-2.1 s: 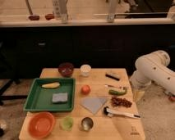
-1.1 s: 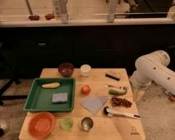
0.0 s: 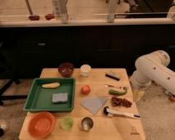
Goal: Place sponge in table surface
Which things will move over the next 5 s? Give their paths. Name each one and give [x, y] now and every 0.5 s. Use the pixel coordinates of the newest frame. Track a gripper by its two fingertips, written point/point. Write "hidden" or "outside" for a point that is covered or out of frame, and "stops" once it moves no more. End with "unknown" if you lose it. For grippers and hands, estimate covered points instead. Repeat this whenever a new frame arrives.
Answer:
robot's right gripper: [135, 101]/[129, 81] [131, 106]/[125, 85] [115, 111]/[109, 90] [100, 110]/[95, 89] [97, 109]/[94, 88] [96, 109]/[92, 88] [80, 108]/[76, 87] [71, 107]/[69, 87] [65, 105]/[64, 87] [61, 105]/[61, 87] [60, 104]/[60, 87]

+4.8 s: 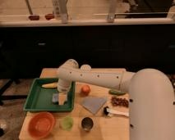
blue sponge: [60, 98] [60, 98] [60, 98] [60, 98] [59, 98] [60, 99] [59, 97] [56, 91] [61, 81] [64, 78] [67, 75]
robot's right gripper: [60, 104]/[60, 87] [61, 103]/[61, 87] [62, 103]/[62, 88] [64, 105]/[64, 90] [66, 104]/[66, 94] [68, 100]/[68, 98] [66, 99]/[66, 98] [62, 93]/[62, 92] [68, 83]/[68, 82] [73, 80]/[73, 79] [73, 80]/[73, 79]

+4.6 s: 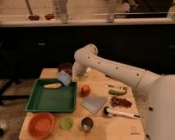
blue sponge: [64, 78] [67, 74] [71, 71] [80, 72] [87, 74] [92, 75] [95, 77] [95, 78] [95, 80] [96, 81] [96, 81]
robot's right gripper: [73, 80]/[73, 79] [73, 80]/[73, 79] [78, 74]/[79, 73] [87, 75]/[88, 74] [94, 77]/[94, 76] [99, 80]/[99, 79] [101, 81]/[101, 80] [101, 81]/[101, 81] [101, 83]/[102, 82] [102, 85]/[102, 84] [102, 85]/[102, 84]

